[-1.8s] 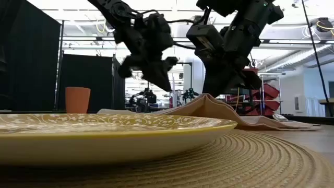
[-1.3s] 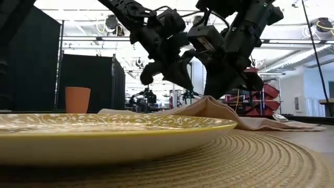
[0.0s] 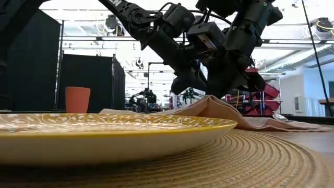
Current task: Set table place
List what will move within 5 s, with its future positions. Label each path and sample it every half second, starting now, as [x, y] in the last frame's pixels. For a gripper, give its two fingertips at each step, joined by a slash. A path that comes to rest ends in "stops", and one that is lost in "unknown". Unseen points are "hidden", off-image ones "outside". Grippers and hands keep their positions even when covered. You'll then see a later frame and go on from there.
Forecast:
pink cloth napkin: [214, 116] [214, 116] [215, 116] [218, 116] [221, 116] [220, 115] [219, 113] [219, 113] [220, 113] [220, 112] [210, 103]
left gripper: [208, 92]/[211, 91] [209, 93]/[212, 92] [210, 94]/[213, 92] [195, 107]/[202, 105] [195, 111]/[202, 108] [198, 108]/[206, 104] [194, 109]/[203, 105] [192, 110]/[202, 107] [192, 110]/[199, 107] [191, 110]/[196, 108] [186, 91]/[189, 89]
right gripper: [208, 99]/[213, 100] [208, 99]/[213, 100] [208, 100]/[213, 101] [210, 98]/[215, 99] [212, 98]/[218, 99] [214, 96]/[219, 97] [214, 92]/[219, 92] [215, 91]/[220, 91] [214, 91]/[220, 92] [214, 91]/[219, 92] [201, 71]/[206, 72]

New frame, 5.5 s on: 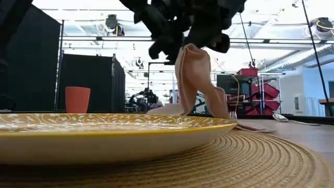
pink cloth napkin: [197, 92] [177, 100] [161, 94] [144, 89] [130, 84] [128, 83] [121, 83] [104, 83] [145, 91] [186, 99] [198, 105]
left gripper: [180, 67]/[182, 65] [181, 69]/[184, 67] [163, 60]/[166, 57] [146, 50]/[149, 48] [130, 42]/[133, 40] [122, 43]/[126, 41] [115, 43]/[118, 41] [116, 41]/[119, 40] [145, 55]/[148, 53] [175, 68]/[178, 66] [157, 72]/[159, 71]
right gripper: [185, 46]/[189, 48] [177, 54]/[181, 57] [192, 44]/[196, 47] [207, 33]/[211, 38] [219, 26]/[224, 31] [220, 28]/[224, 32] [220, 30]/[225, 34] [220, 33]/[225, 36] [225, 35]/[230, 38] [230, 38]/[234, 40] [237, 49]/[240, 51]

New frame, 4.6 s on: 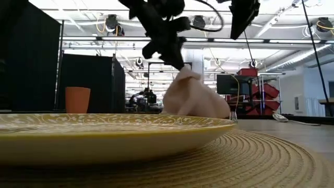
pink cloth napkin: [194, 100] [199, 106] [201, 110] stops
left gripper: [181, 70]/[184, 68] [151, 73]/[153, 72] [143, 73]/[145, 72] [161, 74]/[163, 72] [165, 81]/[167, 79] [158, 88]/[161, 86] [156, 89]/[159, 88] [161, 86]/[163, 85] [166, 89]/[169, 87] [174, 94]/[177, 92] [183, 83]/[186, 81]
right gripper: [231, 38]/[235, 40] [238, 52]/[242, 53] [245, 70]/[247, 71] [237, 87]/[240, 87] [206, 77]/[211, 80] [185, 58]/[191, 63] [190, 63]/[195, 68] [202, 82]/[205, 85] [209, 95]/[211, 97] [209, 99]/[211, 101] [210, 100]/[212, 102]

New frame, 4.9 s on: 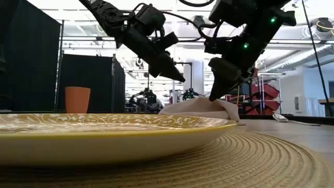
pink cloth napkin: [201, 110] [201, 110] [201, 110] [201, 111] [200, 111] [197, 107] [196, 105] [196, 98] [193, 86] [185, 83] [190, 85]
left gripper: [183, 83]/[186, 80] [183, 84]/[186, 81] [180, 100]/[183, 97] [177, 113]/[180, 111] [176, 111]/[179, 109] [179, 98]/[182, 96] [181, 90]/[184, 87] [175, 80]/[178, 77] [166, 62]/[169, 60] [160, 60]/[163, 57] [154, 66]/[158, 64]
right gripper: [209, 100]/[212, 102] [211, 100]/[214, 103] [211, 101]/[214, 103] [211, 101]/[214, 103] [211, 101]/[214, 103] [211, 100]/[214, 102] [214, 101]/[217, 102] [215, 86]/[218, 88] [206, 59]/[209, 61] [198, 55]/[201, 57] [199, 55]/[202, 56]

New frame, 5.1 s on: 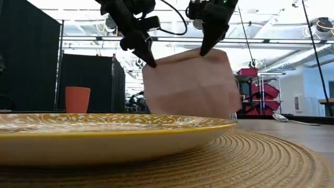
pink cloth napkin: [191, 86] [187, 86] [182, 86] [184, 91] [155, 101] [144, 104] [134, 107] [125, 110] stops
left gripper: [153, 68]/[157, 65] [159, 64]/[162, 61] [154, 65]/[158, 63] [155, 71]/[158, 69] [149, 74]/[151, 71] [134, 83]/[137, 81] [120, 92]/[123, 90] [108, 98]/[111, 97] [106, 94]/[109, 93] [107, 86]/[111, 85] [115, 71]/[119, 70]
right gripper: [200, 55]/[203, 56] [195, 56]/[198, 58] [192, 58]/[194, 60] [195, 67]/[197, 69] [186, 62]/[191, 66] [193, 81]/[198, 84] [200, 101]/[205, 102] [206, 116]/[210, 117] [206, 117]/[211, 117] [200, 114]/[205, 115] [187, 108]/[192, 110]

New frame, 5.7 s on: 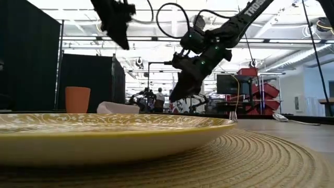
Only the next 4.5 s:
pink cloth napkin: [125, 111] [125, 111] [125, 111] [125, 111] [125, 111] [125, 111] [129, 111] [143, 111] [157, 111] [168, 111]
left gripper: [126, 50]/[129, 50] [128, 46]/[133, 44] [129, 50]/[134, 48] [131, 48]/[135, 46] [131, 48]/[136, 45] [132, 47]/[136, 45] [134, 44]/[138, 41] stops
right gripper: [169, 99]/[172, 103] [163, 95]/[165, 98] [152, 114]/[158, 115] [157, 115]/[161, 116] [162, 116]/[166, 116] [159, 115]/[164, 116] [162, 115]/[167, 115] [176, 115]/[180, 115] [190, 115]/[194, 115] [201, 115]/[205, 115]

